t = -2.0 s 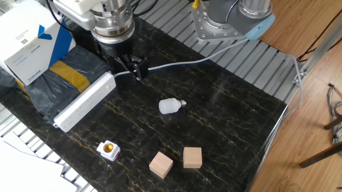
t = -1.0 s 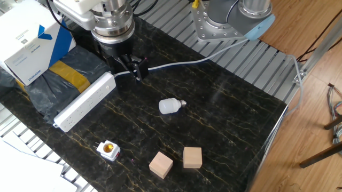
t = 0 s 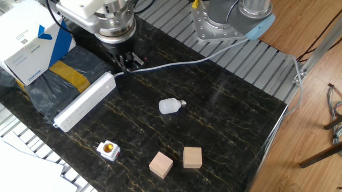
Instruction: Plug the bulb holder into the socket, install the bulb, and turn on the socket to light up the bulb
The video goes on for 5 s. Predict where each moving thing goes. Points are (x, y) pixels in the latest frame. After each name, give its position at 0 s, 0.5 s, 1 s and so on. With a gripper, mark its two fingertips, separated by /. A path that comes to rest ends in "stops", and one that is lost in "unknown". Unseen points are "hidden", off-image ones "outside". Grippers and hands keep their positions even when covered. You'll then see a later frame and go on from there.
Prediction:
gripper: (128, 70)/(128, 70) (136, 76)/(136, 75) (133, 75)/(132, 75) (129, 76)/(128, 76) (126, 77)/(126, 77) (127, 80)/(127, 80) (132, 75)/(132, 75) (136, 76)/(136, 76) (132, 79)/(127, 78) (119, 88)/(114, 87) (108, 96)/(102, 96)

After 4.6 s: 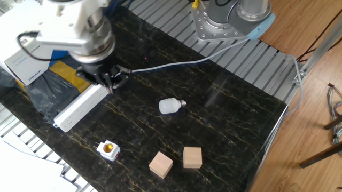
gripper: (115, 89)/(111, 89) (107, 97)/(100, 97) (105, 98)/(96, 101) (104, 112)/(89, 119) (104, 123)/(91, 132) (106, 117)/(93, 129) (102, 125)/(89, 139) (101, 134)/(90, 149) (105, 142)/(96, 157) (108, 139)/(97, 161) (111, 139)/(100, 161)

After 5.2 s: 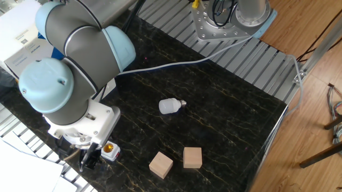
white bulb holder: (108, 150) (108, 150) (108, 151) (108, 151) (108, 151) (108, 152) (109, 152) (109, 152) (109, 150) (106, 142) (104, 132)
gripper: (112, 139)/(100, 160) (114, 140)/(103, 159) (114, 142)/(104, 160) (114, 145)/(104, 163) (115, 146)/(106, 162) (114, 146)/(106, 162) (114, 146)/(106, 162) (115, 147)/(108, 161) (113, 151)/(111, 154) (108, 144)/(108, 144) (105, 131)/(105, 131)

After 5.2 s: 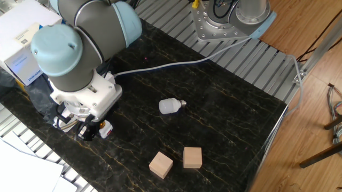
white bulb holder: (103, 128) (104, 125) (109, 118) (110, 114) (109, 111) stops
gripper: (105, 129)/(104, 129) (106, 126)/(106, 126) (111, 120)/(111, 121) (112, 116)/(112, 116) (109, 113)/(109, 114) (109, 112)/(109, 112) (111, 111)/(110, 112) (111, 111)/(111, 111) (107, 109)/(107, 110) (110, 112)/(109, 112) (110, 112)/(110, 112)

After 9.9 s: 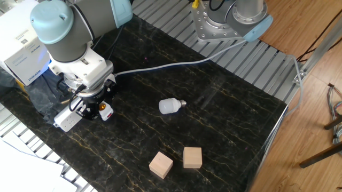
gripper: (106, 112)/(105, 113) (104, 111)/(104, 112) (104, 112)/(104, 112) (103, 111)/(103, 111) (101, 110)/(101, 110) (99, 109)/(99, 109) (97, 109)/(97, 109) (99, 109)/(99, 110) (96, 110)/(96, 110) (98, 110)/(97, 110) (94, 109)/(94, 109)

